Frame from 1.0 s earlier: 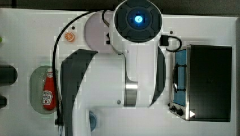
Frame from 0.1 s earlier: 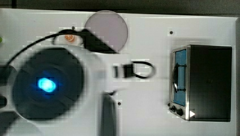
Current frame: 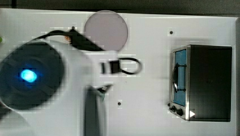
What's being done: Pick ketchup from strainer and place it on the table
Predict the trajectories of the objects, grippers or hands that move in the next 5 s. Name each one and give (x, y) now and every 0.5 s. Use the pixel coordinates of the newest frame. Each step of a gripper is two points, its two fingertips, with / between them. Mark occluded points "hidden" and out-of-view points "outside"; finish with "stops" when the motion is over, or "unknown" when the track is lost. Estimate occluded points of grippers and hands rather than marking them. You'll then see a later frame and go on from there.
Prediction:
red ketchup bottle: hidden (49, 90) (49, 90) (49, 90) (49, 90) (49, 91) (47, 92) (45, 93) (44, 89) (53, 76) (97, 54)
robot gripper: (97, 89)/(112, 86) (49, 91)/(63, 93) (30, 98)/(44, 98) (35, 98)/(49, 98) (40, 98)/(54, 98) (42, 99)/(56, 99) (40, 101)/(53, 102) (37, 104)/(49, 104) (36, 99)/(48, 100) (46, 86)/(59, 86) (89, 65)/(103, 63)

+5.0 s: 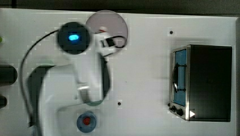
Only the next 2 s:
robot gripper: (93, 63)/(106, 62) (121, 68)/(134, 68) (137, 73)/(149, 73) (133, 77)/(145, 77) (131, 80)/(143, 80)

